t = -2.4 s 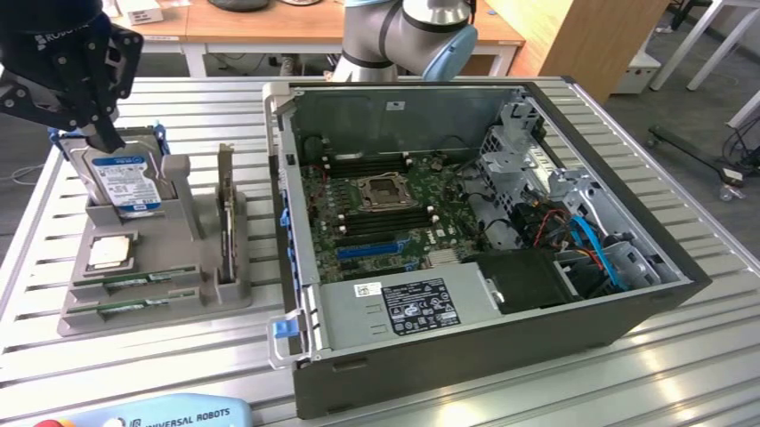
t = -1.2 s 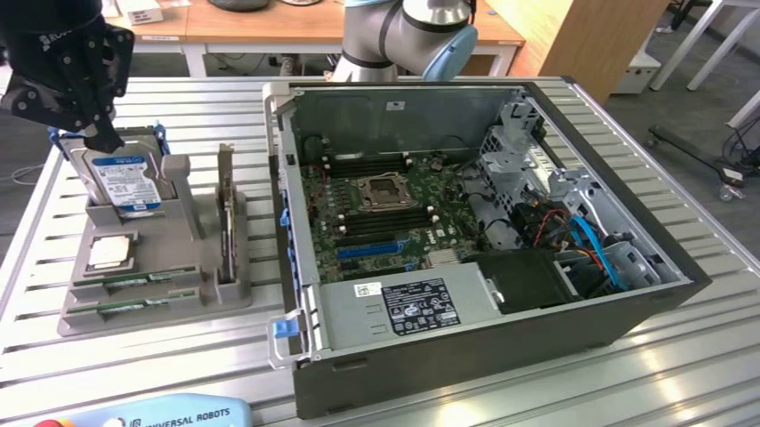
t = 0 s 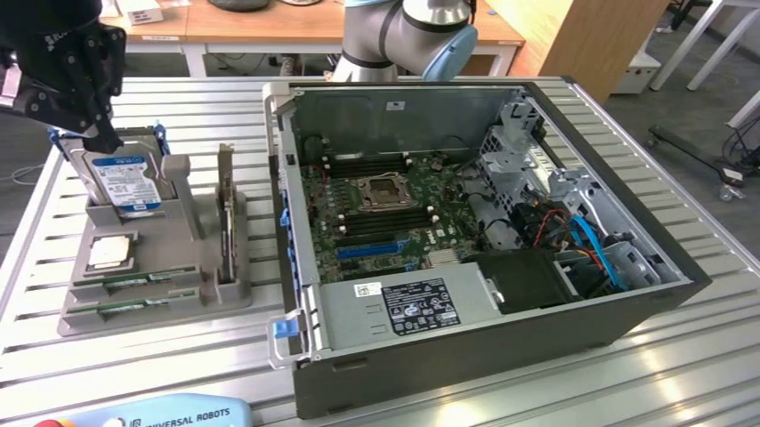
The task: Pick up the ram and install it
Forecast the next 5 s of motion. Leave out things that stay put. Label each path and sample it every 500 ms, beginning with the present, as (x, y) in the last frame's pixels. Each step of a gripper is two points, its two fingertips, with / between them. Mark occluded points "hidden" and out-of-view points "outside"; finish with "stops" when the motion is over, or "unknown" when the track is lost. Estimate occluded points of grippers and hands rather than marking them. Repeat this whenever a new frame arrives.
gripper: (105, 147)/(105, 147) (105, 148)/(104, 148) (104, 149)/(104, 149) (103, 150)/(103, 150) (104, 151)/(104, 151) (104, 151)/(104, 151) (104, 152)/(104, 152) (105, 153)/(105, 154) (106, 155)/(106, 156) (108, 159)/(108, 159) (110, 163)/(110, 163)

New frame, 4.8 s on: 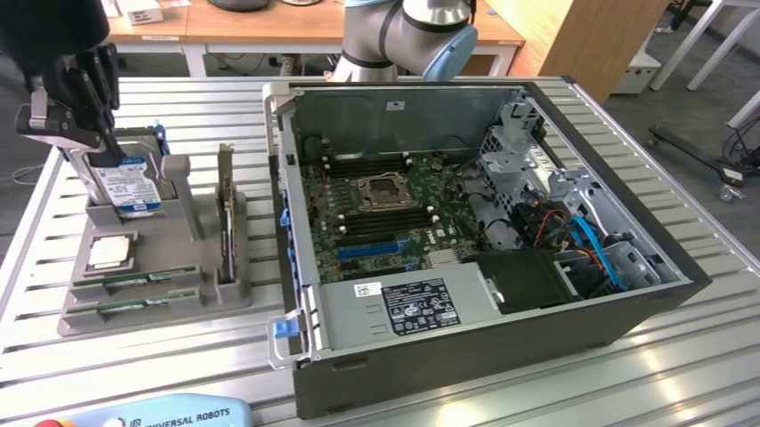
gripper: (109, 162)/(109, 162) (110, 164)/(110, 164) (111, 166)/(111, 166) (112, 168)/(112, 168) (113, 169)/(113, 170) (113, 170)/(113, 170) (113, 171)/(113, 171) (113, 172)/(113, 172) (113, 172)/(113, 172) (113, 172)/(113, 172) (117, 163)/(110, 181)

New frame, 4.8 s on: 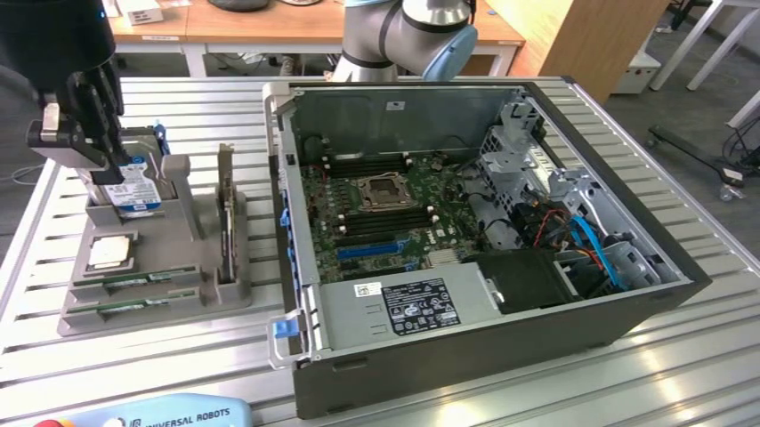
gripper: (115, 168)/(112, 176) (117, 163)/(110, 181) (116, 164)/(110, 183) (116, 167)/(109, 186) (116, 167)/(109, 186) (116, 168)/(109, 187) (117, 171)/(111, 190) (119, 174)/(112, 193) (120, 176)/(114, 195) stops

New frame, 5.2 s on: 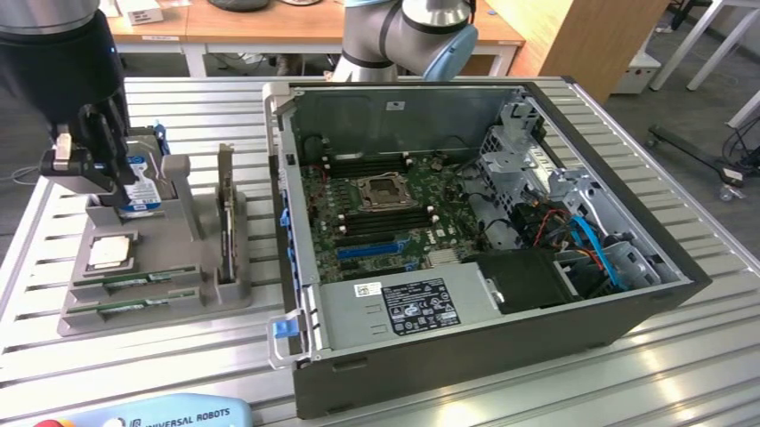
gripper: (123, 182)/(117, 201) (124, 185)/(118, 204) (126, 188)/(120, 207) (127, 191)/(121, 209) (128, 193)/(122, 212) (129, 195)/(123, 214) (130, 197)/(124, 216) (131, 199)/(125, 217) (132, 201)/(126, 220) (134, 205)/(128, 223) (135, 208)/(130, 226)

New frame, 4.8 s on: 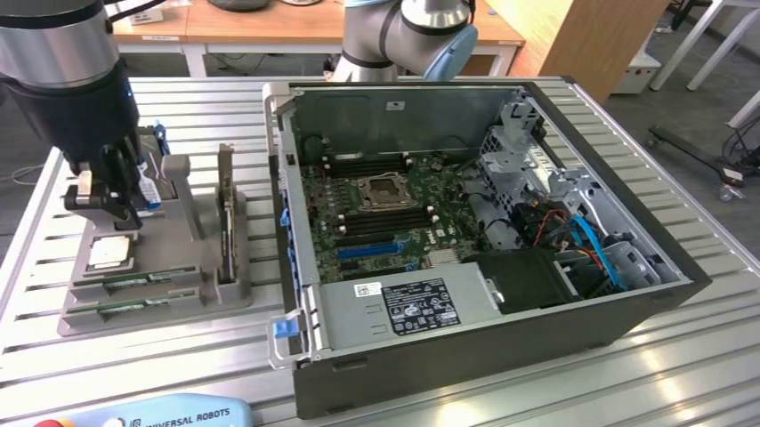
gripper: (134, 207)/(129, 225) (136, 210)/(131, 228) (137, 212)/(132, 231) (138, 215)/(133, 233) (139, 217)/(135, 236) (140, 219)/(136, 238) (141, 221)/(137, 239) (142, 223)/(138, 241) stops

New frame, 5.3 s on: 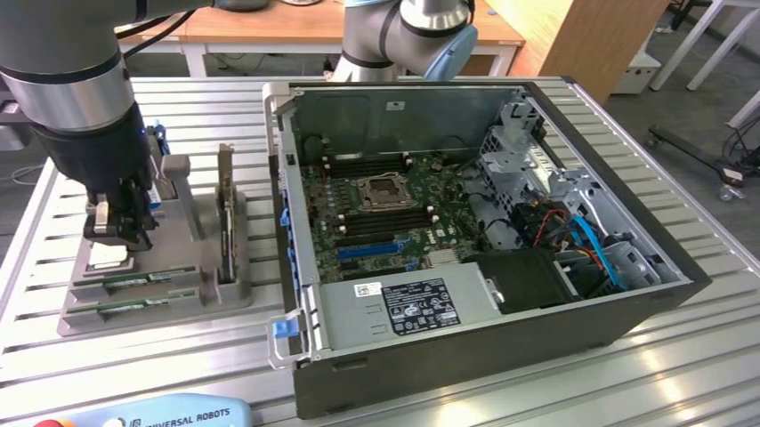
gripper: (144, 228)/(140, 246) (144, 232)/(139, 250) (143, 237)/(138, 255) (142, 241)/(138, 261) (142, 245)/(137, 265) (141, 249)/(136, 269) (141, 252)/(136, 272) (141, 253)/(136, 273) (142, 256)/(138, 276) (144, 258)/(139, 278) (146, 264)/(142, 284)

